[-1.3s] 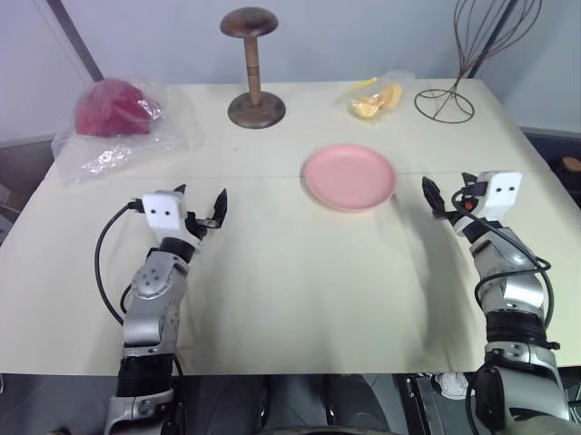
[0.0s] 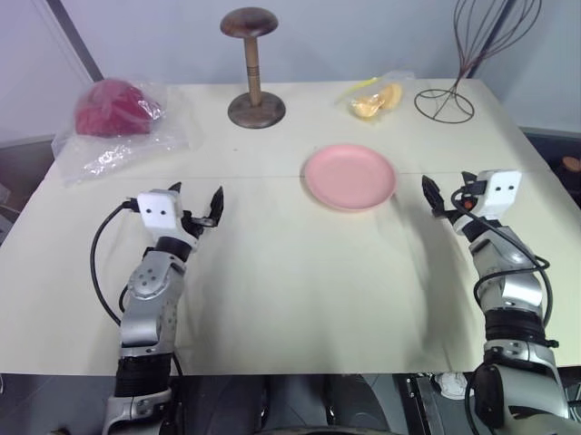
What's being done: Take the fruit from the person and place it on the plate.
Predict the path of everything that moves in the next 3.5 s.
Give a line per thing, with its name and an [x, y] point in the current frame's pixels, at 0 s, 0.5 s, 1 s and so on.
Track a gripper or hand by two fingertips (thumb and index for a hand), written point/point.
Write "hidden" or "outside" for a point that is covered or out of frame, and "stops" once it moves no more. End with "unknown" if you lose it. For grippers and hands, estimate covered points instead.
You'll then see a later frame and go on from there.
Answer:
yellow-red peach: hidden [389, 74] [309, 98] [292, 103] [290, 106] [289, 116] [316, 145] [320, 165]
left gripper: [180, 182]/[221, 186] [180, 182]/[221, 186] [178, 182]/[219, 187] [228, 119]/[265, 135] [257, 99]/[295, 116] [276, 102]/[314, 117] [306, 135]/[336, 148] [315, 150]/[344, 161]
right gripper: [423, 176]/[462, 171] [423, 176]/[462, 172] [395, 182]/[427, 169] [379, 187]/[408, 170] [378, 189]/[409, 173] [379, 191]/[412, 175] [380, 190]/[413, 172] [378, 188]/[412, 164]
person's hand: outside [391, 55]/[374, 100] [308, 79]/[305, 125] [291, 83]/[291, 131] [287, 85]/[291, 132] [337, 104]/[345, 140] outside outside

